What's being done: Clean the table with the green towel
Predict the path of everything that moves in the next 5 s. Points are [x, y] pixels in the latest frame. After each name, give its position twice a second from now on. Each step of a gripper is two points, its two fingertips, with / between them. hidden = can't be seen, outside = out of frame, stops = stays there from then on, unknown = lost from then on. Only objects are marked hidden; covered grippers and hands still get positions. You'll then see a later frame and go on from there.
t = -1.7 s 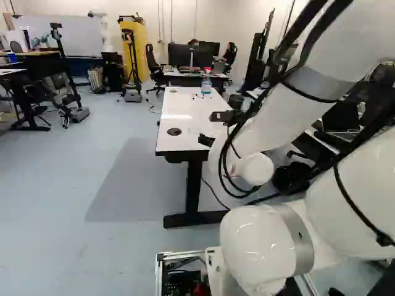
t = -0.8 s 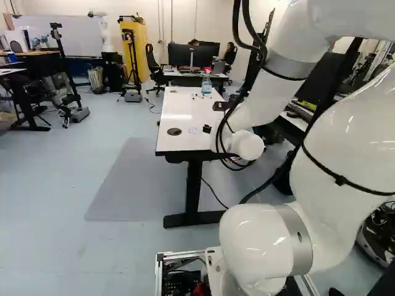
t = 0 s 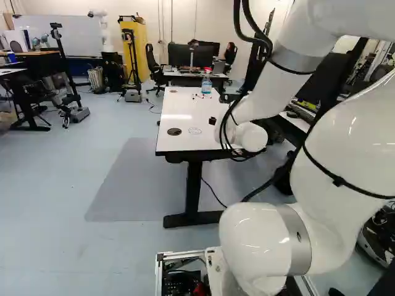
green towel: hidden hidden [243, 137] [243, 137] [243, 137] [243, 137] [243, 136] [242, 135] [241, 132] [238, 130] [235, 128]
robot's right gripper: [214, 119]/[239, 121] [219, 120]/[243, 122] [224, 124]/[247, 126] [228, 128]/[251, 132] [228, 130]/[251, 133] [231, 130]/[255, 133] [234, 130]/[252, 133] [241, 131]/[244, 132] [242, 126]/[245, 126] [239, 120]/[242, 121] [233, 119]/[236, 120]

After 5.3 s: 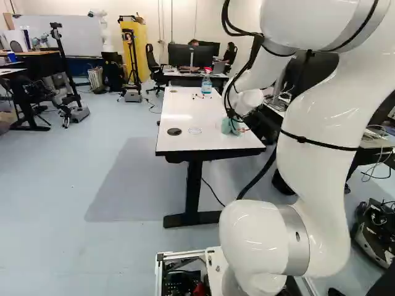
green towel: [233, 126] [228, 124] [226, 123] [226, 124] [225, 124] [225, 124] [225, 124] [223, 123] [221, 122] [218, 121] [214, 123]
robot's right gripper: [230, 118]/[233, 118] [226, 116]/[229, 117] [226, 117]/[229, 117] [225, 119]/[228, 120] [225, 120]/[228, 120] [225, 122]/[228, 122] [225, 122]/[228, 123] [225, 123]/[228, 123] [223, 121]/[226, 122] [216, 119]/[219, 119] [210, 120]/[213, 120]

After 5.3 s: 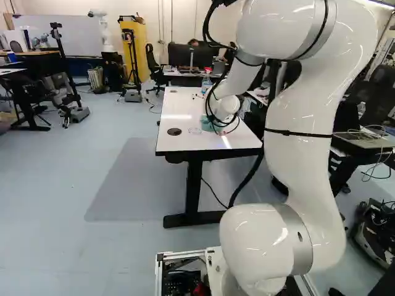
green towel: [212, 123] [215, 127] [221, 127] [222, 124] [221, 121] [215, 121] [209, 122] [209, 125] [213, 128] [217, 128] [221, 127]
robot's right gripper: [211, 122]/[214, 122] [215, 126]/[218, 126] [222, 126]/[225, 126] [225, 123]/[228, 123] [220, 120]/[223, 120] [213, 119]/[216, 119] [207, 120]/[210, 120] [207, 124]/[210, 124] [213, 127]/[216, 127] [220, 127]/[224, 127] [221, 125]/[224, 125]

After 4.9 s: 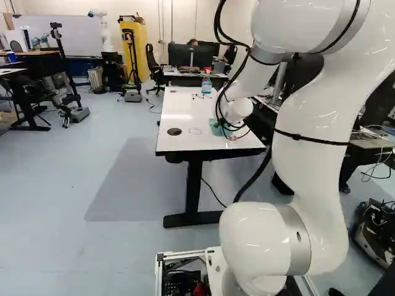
green towel: [220, 127] [222, 128] [223, 129] [225, 131] [229, 130] [229, 128] [227, 124] [222, 119] stops
robot's right gripper: [221, 125]/[224, 126] [222, 124]/[225, 125] [222, 127]/[225, 127] [226, 126]/[229, 126] [229, 124]/[233, 124] [228, 123]/[232, 124] [226, 117]/[229, 117] [221, 114]/[224, 114] [220, 113]/[223, 113] [220, 114]/[223, 114] [220, 117]/[223, 117]

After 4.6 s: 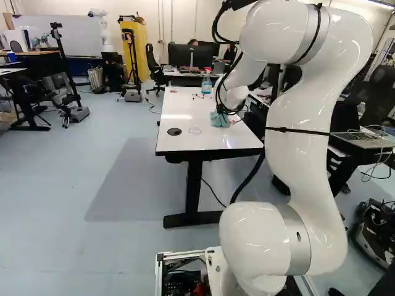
green towel: [220, 119] [220, 121] [220, 121] [219, 121] [215, 120] [211, 119] [209, 121] [212, 123] [217, 122] [216, 120] [211, 119]
robot's right gripper: [220, 115]/[223, 115] [220, 118]/[223, 118] [220, 121]/[223, 121] [220, 121]/[223, 121] [216, 118]/[219, 119] [209, 117]/[212, 117] [207, 120]/[210, 120] [213, 122]/[216, 122] [219, 122]/[222, 122] [216, 118]/[219, 118] [210, 117]/[212, 117]

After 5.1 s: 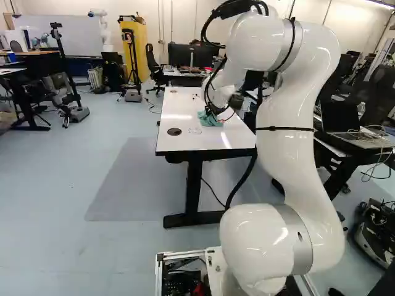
green towel: [210, 118] [207, 121] [211, 122] [215, 123] [221, 122] [226, 122] [228, 122] [229, 122] [228, 122] [222, 121] [215, 122]
robot's right gripper: [208, 117]/[211, 117] [207, 120]/[210, 120] [213, 122]/[216, 122] [214, 118]/[217, 118] [219, 117]/[222, 117] [227, 117]/[230, 117] [228, 116]/[231, 117] [228, 117]/[231, 117] [225, 115]/[229, 116] [219, 116]/[222, 116] [213, 117]/[216, 118]

